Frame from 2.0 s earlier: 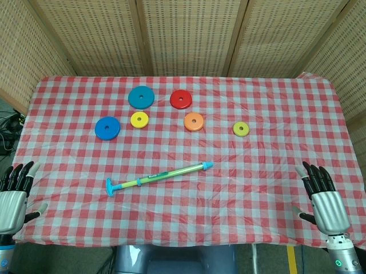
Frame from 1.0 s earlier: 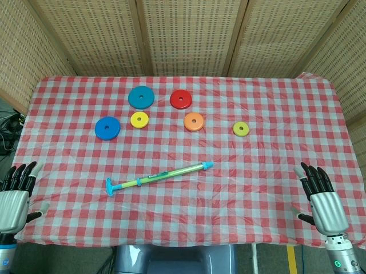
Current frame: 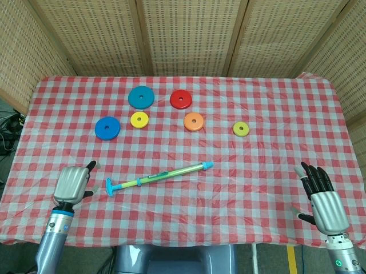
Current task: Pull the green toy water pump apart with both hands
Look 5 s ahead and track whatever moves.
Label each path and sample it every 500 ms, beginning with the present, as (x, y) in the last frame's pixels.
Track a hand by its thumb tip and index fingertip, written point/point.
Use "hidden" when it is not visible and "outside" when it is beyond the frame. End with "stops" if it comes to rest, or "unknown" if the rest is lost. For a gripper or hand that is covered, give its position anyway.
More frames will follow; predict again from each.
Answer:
green toy water pump: (158, 176) (158, 176) (158, 176) (158, 176) (158, 180) (156, 179) (156, 166) (155, 153) (158, 147) (165, 140) (172, 139)
left robot hand: (98, 186)/(100, 167) (116, 190)/(118, 172) (124, 191)/(125, 176) (122, 191)/(123, 179) (122, 192)/(122, 181) (117, 184)/(118, 174) (113, 168)/(113, 159) (110, 150)/(111, 142) (116, 138)/(117, 130) (123, 132)/(124, 124) (130, 133)/(129, 125)
right robot hand: (292, 207)/(295, 168) (293, 207)/(296, 167) (293, 207)/(297, 167) (293, 207)/(297, 167) (293, 207)/(297, 167) (292, 207)/(296, 167) (288, 207)/(291, 168) (267, 196)/(267, 157) (253, 179)/(249, 139) (248, 172)/(244, 138) (240, 169)/(237, 141)

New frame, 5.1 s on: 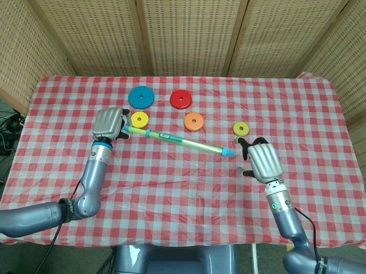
green toy water pump: (173, 139) (174, 141) (175, 144) (176, 145) (177, 147) (178, 148) (179, 148) (181, 147) stops
left robot hand: (131, 134)/(130, 125) (132, 136)/(132, 127) (134, 138)/(133, 129) (135, 140)/(135, 132) (137, 141)/(136, 133) (136, 143)/(135, 134) (134, 143)/(132, 135) (126, 142)/(125, 134) (117, 142)/(116, 133) (108, 143)/(108, 135) (105, 143)/(104, 135)
right robot hand: (238, 168)/(236, 142) (233, 171)/(229, 149) (228, 172)/(224, 151) (225, 170)/(222, 150) (222, 168)/(221, 153) (222, 165)/(221, 154) (226, 163)/(225, 153) (236, 162)/(236, 152) (249, 161)/(250, 150) (259, 161)/(259, 150) (262, 161)/(263, 150)

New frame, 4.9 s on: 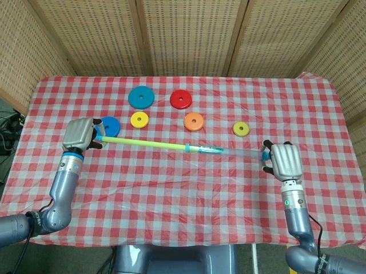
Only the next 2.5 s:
green toy water pump: (183, 148) (185, 147) (184, 149) (174, 164) stops
left robot hand: (106, 143)/(104, 135) (104, 143)/(102, 135) (104, 144)/(102, 137) (96, 159)/(102, 131) (83, 173)/(87, 135) (68, 184)/(65, 143)
right robot hand: (261, 161)/(262, 151) (265, 159)/(266, 148) (264, 160)/(265, 150) (267, 168)/(267, 136) (274, 182)/(275, 146) (287, 195)/(290, 158)

